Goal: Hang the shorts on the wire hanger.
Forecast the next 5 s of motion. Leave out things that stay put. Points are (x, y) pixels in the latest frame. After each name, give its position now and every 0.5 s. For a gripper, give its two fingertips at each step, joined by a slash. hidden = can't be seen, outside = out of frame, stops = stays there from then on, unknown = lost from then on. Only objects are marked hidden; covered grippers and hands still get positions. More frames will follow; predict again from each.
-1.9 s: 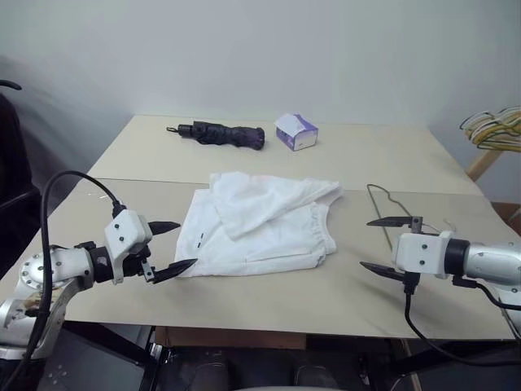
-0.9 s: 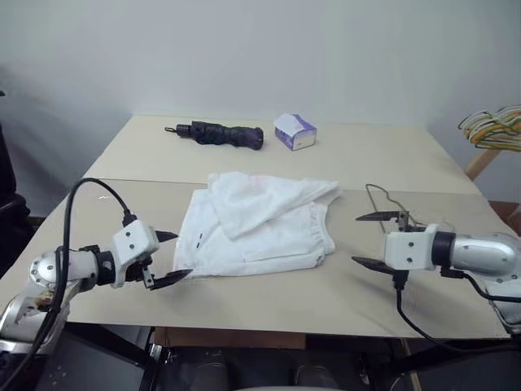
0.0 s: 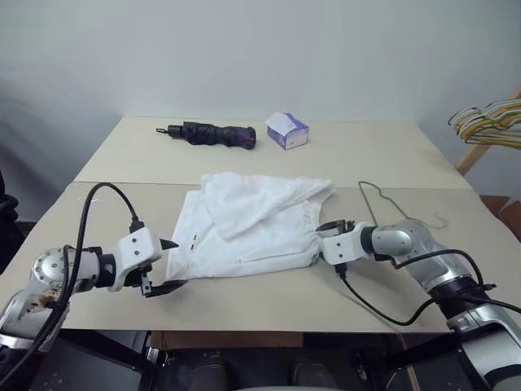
white shorts: (248, 226) (248, 226) (249, 229) (250, 236) (247, 204) (230, 157) (240, 230) (239, 243) (238, 245) stops
left gripper: (179, 245)/(188, 281) (178, 252)/(186, 286) (180, 254)/(186, 277) (176, 258)/(179, 267) (182, 199)/(183, 202) (152, 174)/(153, 178) (169, 305)/(171, 308) (176, 313)/(172, 335) (202, 222)/(209, 263) (213, 215)/(221, 257) (224, 209)/(233, 252)
right gripper: (315, 230)/(319, 255) (314, 238)/(317, 249) (315, 246)/(317, 250) (317, 255)/(318, 259) (307, 202)/(308, 206) (313, 152)/(313, 156) (317, 248)/(319, 253) (321, 258)/(328, 276) (369, 197)/(349, 226) (372, 212)/(359, 231) (375, 227)/(370, 235)

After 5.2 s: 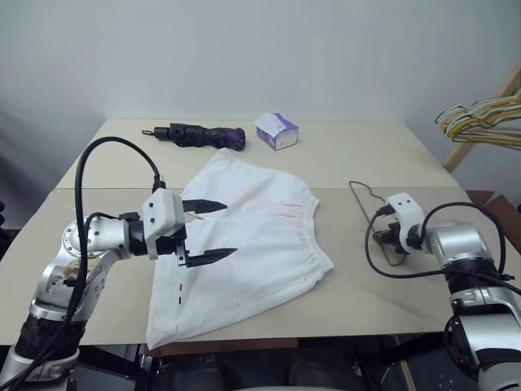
green wire hanger: (387, 221) (370, 205) (287, 133) (275, 144) (268, 151) (258, 150) (244, 127) (244, 125) (246, 129) (291, 158) (349, 213)
left gripper: (228, 207)/(238, 249) (211, 147)/(241, 165) (269, 142)/(272, 145) (264, 145)/(265, 148) (256, 147)/(258, 149) (247, 147)/(248, 150) (218, 130)/(220, 133) (215, 129)/(217, 133) (218, 134)/(219, 138) (235, 167)/(239, 183) (230, 197)/(239, 220)
right gripper: (376, 233)/(374, 237) (375, 230)/(374, 233) (299, 186)/(298, 189) (291, 196)/(290, 199) (298, 192)/(288, 207) (307, 188)/(288, 218) (299, 217)/(296, 239) (288, 225)/(287, 239) (282, 228)/(281, 233) (310, 244)/(309, 248) (362, 279)/(361, 282)

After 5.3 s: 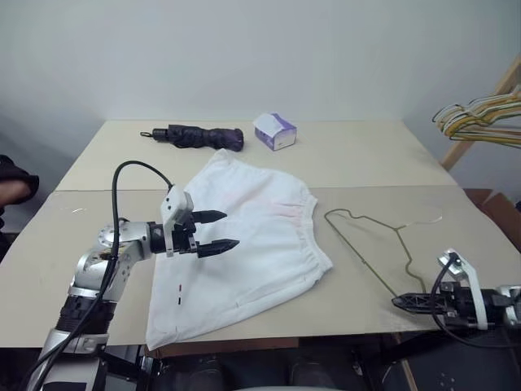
white shorts: (234, 247) (236, 246) (234, 245) (239, 244) (242, 240) (242, 238) (240, 238) (235, 242) (230, 247) (227, 251) (226, 249)
green wire hanger: (383, 245) (367, 237) (353, 228) (340, 222) (332, 210) (319, 195) (307, 180) (286, 183) (269, 194) (256, 202) (254, 196)
left gripper: (227, 215)/(239, 242) (227, 216)/(239, 243) (229, 217)/(241, 245) (230, 221)/(243, 248) (231, 222)/(243, 249) (233, 222)/(245, 251) (234, 218)/(246, 247) (218, 128)/(232, 168) (221, 139)/(227, 175) (227, 182)/(225, 200) (223, 181)/(223, 195)
right gripper: (392, 299)/(392, 302) (376, 294)/(376, 297) (373, 286)/(373, 289) (361, 269)/(361, 272) (352, 256)/(352, 259) (346, 246)/(346, 250) (336, 233)/(336, 237) (323, 230)/(323, 233) (314, 232)/(314, 235) (306, 234)/(306, 237) (318, 209)/(312, 223)

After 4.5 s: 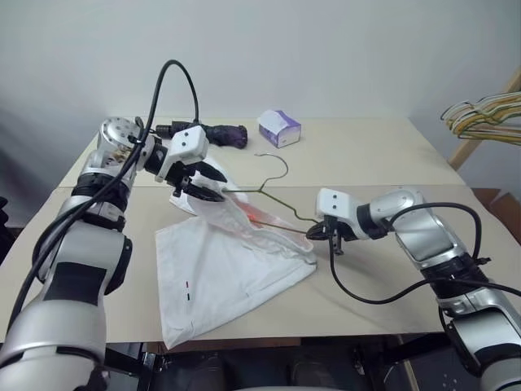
white shorts: (227, 251) (226, 249) (226, 247) (225, 247) (224, 247) (225, 246) (247, 247) (254, 251) (269, 241) (276, 238) (275, 239)
green wire hanger: (256, 202) (254, 196) (253, 191) (251, 184) (253, 176) (252, 169) (252, 182) (251, 196) (258, 188) (262, 185) (262, 188)
left gripper: (227, 182)/(225, 200) (223, 181)/(223, 195) (218, 180)/(222, 190) (216, 176)/(221, 185) (215, 169)/(221, 177) (212, 161)/(218, 170) (212, 173)/(217, 182) (209, 187)/(213, 195) (218, 177)/(221, 186) (224, 174)/(228, 183) (225, 176)/(229, 186)
right gripper: (306, 234)/(306, 237) (318, 209)/(312, 223) (330, 183)/(318, 209) (338, 187)/(324, 209) (311, 222)/(306, 232) (299, 242)/(299, 244) (322, 223)/(322, 226) (331, 216)/(331, 219) (321, 191)/(321, 194) (313, 187)/(313, 190) (316, 188)/(309, 204)

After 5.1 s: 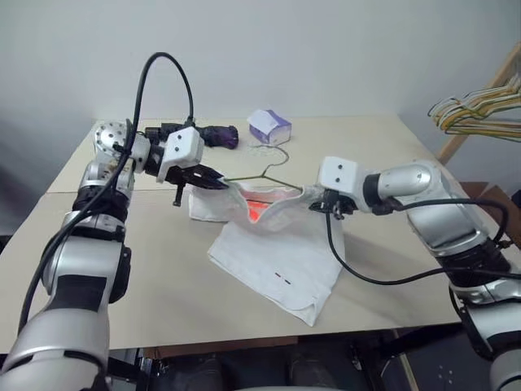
white shorts: (274, 239) (274, 238) (275, 238) (282, 234) (331, 231) (401, 223) (439, 223) (462, 224) (484, 224) (482, 213) (484, 228)
green wire hanger: (262, 188) (262, 184) (263, 182) (287, 174) (389, 171) (477, 170) hidden hidden hidden hidden hidden
left gripper: (225, 177)/(229, 187) (225, 173)/(230, 182) (226, 169)/(230, 185) (213, 116)/(224, 152) (223, 140)/(243, 169) (242, 139)/(255, 171) (250, 139)/(261, 172) (253, 137)/(262, 172) (256, 136)/(264, 172) (260, 127)/(265, 165) (260, 133)/(266, 169)
right gripper: (317, 187)/(309, 208) (312, 181)/(303, 204) (306, 194)/(304, 200) (322, 197)/(321, 201) (392, 206)/(392, 210) (455, 188)/(454, 191) outside outside outside outside outside

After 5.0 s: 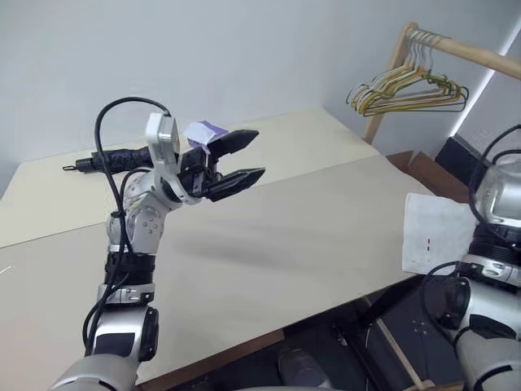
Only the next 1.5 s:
left gripper: (260, 133)/(266, 169) (255, 135)/(263, 171) (247, 135)/(255, 171) (239, 136)/(246, 173)
right gripper: outside outside (460, 114)/(427, 122) (440, 122)/(409, 132)

